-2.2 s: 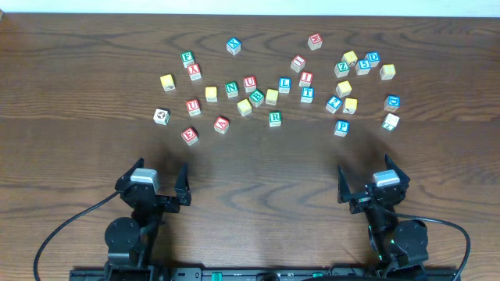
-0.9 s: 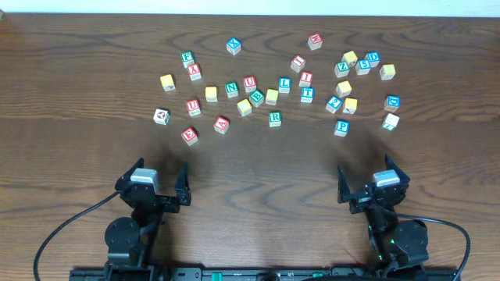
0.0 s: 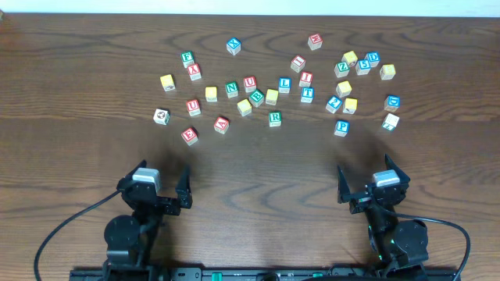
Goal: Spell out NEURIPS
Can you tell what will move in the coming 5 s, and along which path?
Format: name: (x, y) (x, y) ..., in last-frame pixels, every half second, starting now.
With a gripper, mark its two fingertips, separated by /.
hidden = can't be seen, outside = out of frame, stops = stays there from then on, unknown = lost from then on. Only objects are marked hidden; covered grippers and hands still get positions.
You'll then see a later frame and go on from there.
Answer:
left gripper: (145, 160)/(188, 165) (121, 125)/(173, 129) (126, 103)/(177, 105) (155, 82)/(203, 82) (201, 68)/(245, 68) (215, 67)/(256, 67) (219, 77)/(257, 75) (220, 84)/(254, 79) (212, 82)/(245, 74) (213, 87)/(245, 80) (217, 92)/(246, 86)

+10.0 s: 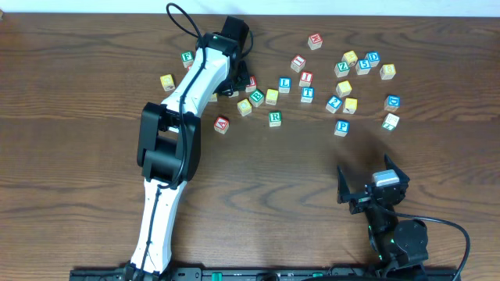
left gripper: (225, 90)/(240, 87) (225, 78)/(240, 75) (211, 71)/(227, 70) (195, 92)/(212, 92) (207, 139)/(223, 139) (216, 150)/(231, 150) (222, 151)/(236, 150) (224, 149)/(238, 149) (227, 154)/(241, 154) stops

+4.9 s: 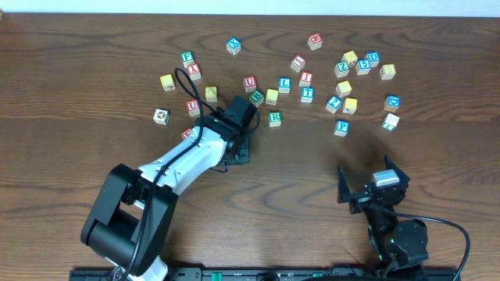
left gripper: (224, 155)/(238, 155) (223, 155)/(240, 155) (220, 153)/(240, 152) (208, 147)/(227, 143) (195, 142)/(214, 134) (182, 139)/(200, 129) (179, 140)/(197, 130) (179, 138)/(197, 127) (181, 140)/(197, 130) (183, 139)/(197, 130) (184, 135)/(197, 127)

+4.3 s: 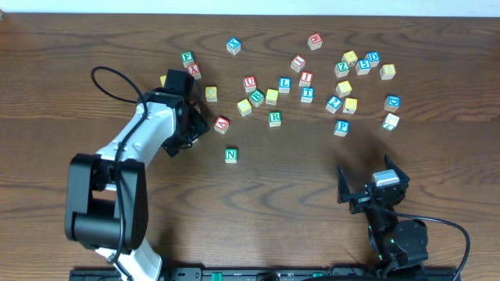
red E letter block: (190, 136) (190, 132) (191, 129) (191, 125) hidden hidden hidden hidden hidden hidden hidden
left gripper: (183, 140)/(197, 131) (183, 136)/(197, 128) (184, 132)/(197, 124) (184, 128)/(198, 121) (183, 105)/(198, 101) (228, 132)/(244, 133) (259, 152)/(275, 155) (265, 161)/(280, 164) (254, 157)/(269, 159) (249, 162)/(263, 163) (241, 157)/(255, 158)

